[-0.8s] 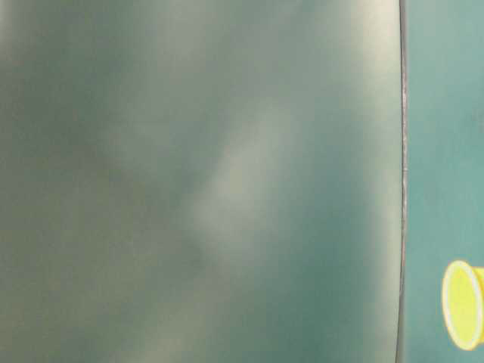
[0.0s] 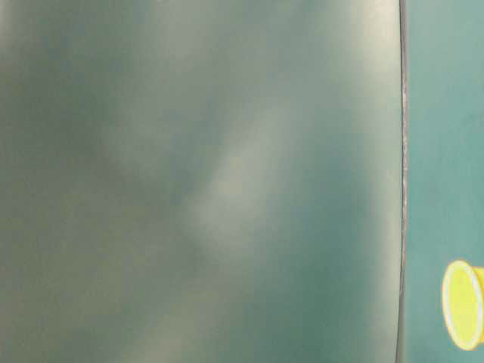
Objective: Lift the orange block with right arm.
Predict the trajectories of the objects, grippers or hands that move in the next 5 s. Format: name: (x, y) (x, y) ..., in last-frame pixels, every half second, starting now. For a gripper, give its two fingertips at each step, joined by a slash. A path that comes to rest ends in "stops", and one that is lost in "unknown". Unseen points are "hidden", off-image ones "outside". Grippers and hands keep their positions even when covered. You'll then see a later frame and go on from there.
black robot gripper: outside outside (299, 62)/(321, 44) (386, 75)/(386, 49) outside outside outside outside outside outside (440, 53)/(436, 21)

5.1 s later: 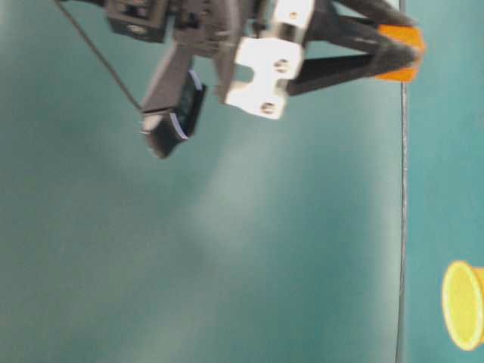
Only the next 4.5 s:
orange block: (399, 53) (322, 36) (264, 46) (232, 49) (199, 52) (182, 54) stops
black robot gripper: (418, 55)/(416, 23) (337, 38)/(341, 5) (276, 51)/(283, 17) (242, 54)/(250, 20) (208, 57)/(218, 23) (190, 59)/(200, 25) stops

